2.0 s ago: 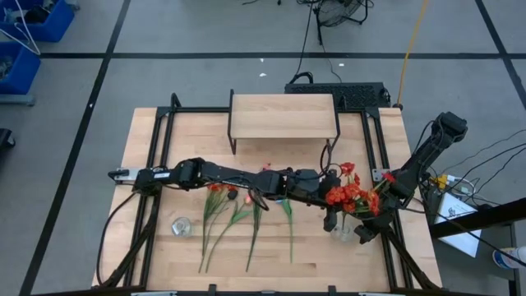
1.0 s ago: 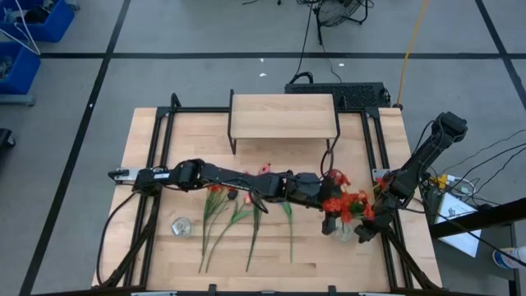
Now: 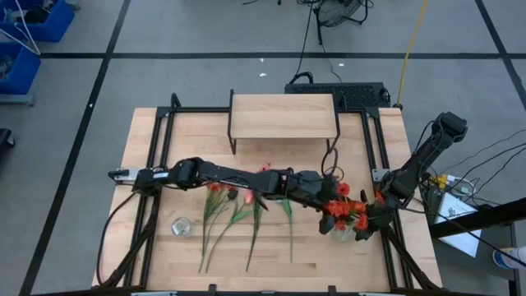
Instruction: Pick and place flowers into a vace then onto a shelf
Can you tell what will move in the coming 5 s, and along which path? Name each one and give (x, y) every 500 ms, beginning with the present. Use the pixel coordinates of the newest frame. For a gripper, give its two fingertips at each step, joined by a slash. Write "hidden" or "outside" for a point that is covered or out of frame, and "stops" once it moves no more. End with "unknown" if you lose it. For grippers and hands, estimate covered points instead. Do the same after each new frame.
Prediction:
red poppy flower bunch: (349, 210) (346, 210) (353, 222) (335, 216) (330, 216) (328, 210) (330, 215) stops
robot's left gripper: (352, 203)/(353, 220) (349, 204)/(351, 221) (352, 202)/(353, 219) (352, 192)/(354, 209) (349, 178)/(351, 194) (303, 146)/(309, 163) (292, 149)/(298, 166) (289, 139)/(295, 155) (263, 110)/(266, 120) (255, 112)/(257, 119) (256, 115)/(256, 121)
robot's right gripper: (357, 241)/(357, 241) (356, 242)/(356, 242) (348, 237)/(348, 237) (350, 238)/(350, 238) (353, 244)/(353, 244) (342, 228)/(342, 228) (356, 197)/(356, 197) (350, 160)/(350, 160) (289, 164)/(288, 164) (273, 146)/(273, 146) (275, 176)/(275, 176)

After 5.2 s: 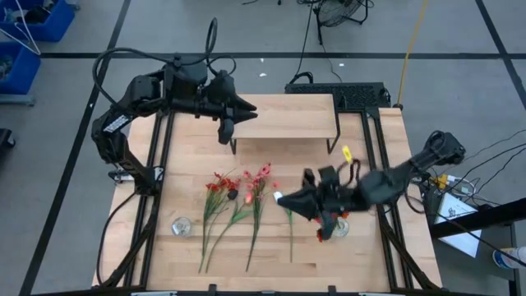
red poppy flower bunch: (330, 215) (329, 215) (327, 218) (327, 216) (328, 213) (327, 220) (326, 219) (326, 211) (326, 208) (328, 202) (328, 202)
white tulip: (287, 220) (287, 220) (287, 220) (287, 220) (287, 220) (287, 220) (287, 220) (287, 220) (287, 220) (287, 220) (277, 204)
robot's left gripper: (256, 108)/(257, 114) (254, 103)/(254, 109) (251, 93)/(252, 99) (256, 101)/(257, 106) (261, 108)/(263, 113) stops
robot's right gripper: (278, 199)/(278, 198) (293, 214)/(293, 214) (291, 254)/(292, 254) (277, 263)/(277, 263) (286, 264)/(286, 264) (285, 267)/(285, 267) (288, 259)/(293, 257) (290, 254)/(295, 252) (287, 254)/(292, 252) (291, 250)/(292, 249) (288, 243)/(288, 243)

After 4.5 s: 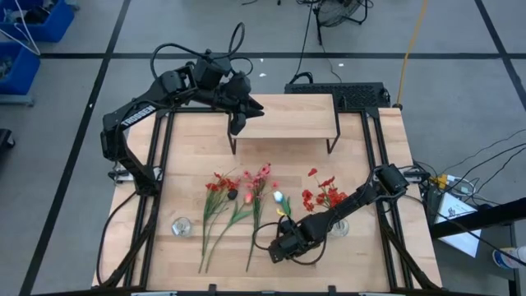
red poppy flower bunch: (328, 202) (328, 202) (328, 202) (329, 201) (339, 197) stops
white tulip: (287, 220) (277, 204) (267, 188) (265, 166) (286, 141) (304, 122) (307, 121) (300, 123) (293, 126) stops
pink blossom sprig: (258, 207) (255, 202) (251, 196) (250, 192) stops
robot's left gripper: (262, 108)/(263, 113) (263, 106)/(264, 111) (263, 107)/(264, 112) (261, 107)/(262, 112) (269, 100)/(271, 105) (277, 95)/(278, 98) (290, 98)/(290, 108) (304, 112)/(300, 123) (307, 116)/(307, 125) (309, 125)/(308, 130) (308, 128)/(308, 128)
robot's right gripper: (291, 250)/(292, 249) (288, 243)/(288, 243) (281, 231)/(281, 231) (274, 205)/(274, 205) (290, 182)/(290, 182) (302, 162)/(302, 162) (303, 156)/(303, 156) (292, 156)/(292, 156) (290, 164)/(290, 164) stops

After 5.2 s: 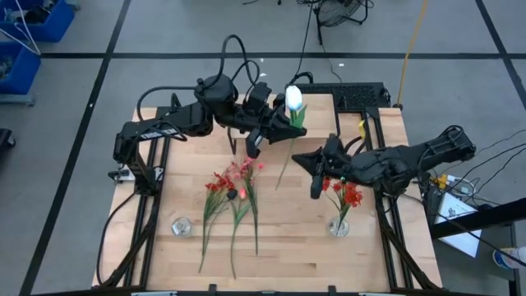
white tulip: (293, 127) (292, 134) (292, 140) (292, 142) (293, 142) (293, 140) (297, 139) (312, 141) (349, 162) (387, 200) (366, 220)
robot's left gripper: (306, 132)/(306, 132) (305, 140)/(305, 141) (305, 146)/(304, 148) (304, 149)/(303, 151) (304, 149)/(303, 151) (305, 148)/(304, 150) (307, 140)/(307, 141) (307, 127)/(304, 139) (304, 113)/(303, 128) (301, 98)/(303, 111) (299, 94)/(304, 105)
robot's right gripper: (292, 157)/(292, 157) (299, 149)/(301, 144) (292, 150)/(294, 142) (291, 163)/(291, 154) (290, 157)/(289, 149) (284, 151)/(284, 144) (285, 145)/(285, 145) (304, 149)/(305, 149) (337, 167)/(337, 167) (370, 206)/(370, 206) (354, 228)/(354, 228)

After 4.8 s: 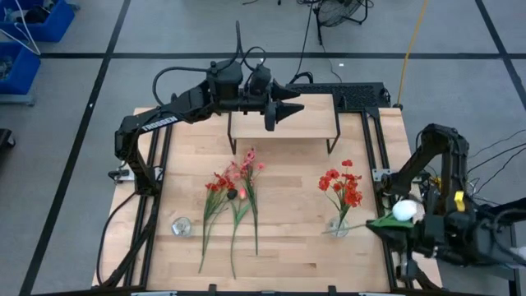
white tulip: (382, 219) (334, 222) (343, 231) (365, 214) (380, 202) (382, 203) (376, 200) (379, 199) (391, 214) (404, 228) (376, 219)
robot's left gripper: (299, 94)/(304, 105) (300, 93)/(303, 106) (300, 95)/(303, 109) (297, 89)/(303, 102) (298, 89)/(305, 100) (305, 98)/(312, 108) (305, 97)/(313, 107) (305, 96)/(312, 107) (307, 102)/(313, 113) (308, 106)/(313, 119) (307, 111)/(310, 125)
robot's right gripper: (365, 223)/(365, 223) (323, 225)/(323, 225) (331, 235)/(331, 235) (355, 219)/(355, 219) (371, 206)/(371, 206) (374, 212)/(374, 212) (368, 207)/(368, 207) (372, 203)/(372, 203) (420, 227)/(420, 227) (377, 242)/(377, 242) (309, 213)/(309, 213)

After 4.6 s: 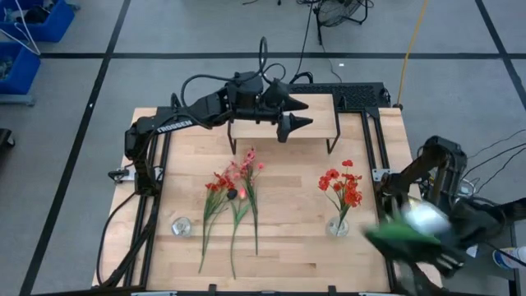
white tulip: (405, 230) (371, 217) (338, 203) (312, 193) (318, 197) (324, 201) (350, 226) (366, 229) (373, 216) (379, 206) (375, 202)
robot's right gripper: (356, 225)/(356, 225) (306, 210)/(306, 210) (304, 204)/(304, 204) (304, 200)/(304, 200) (301, 191)/(301, 191) (313, 202)/(313, 202) (345, 240)/(345, 240) (355, 229)/(355, 229) (363, 211)/(363, 211) (370, 210)/(370, 210) (367, 207)/(367, 207)

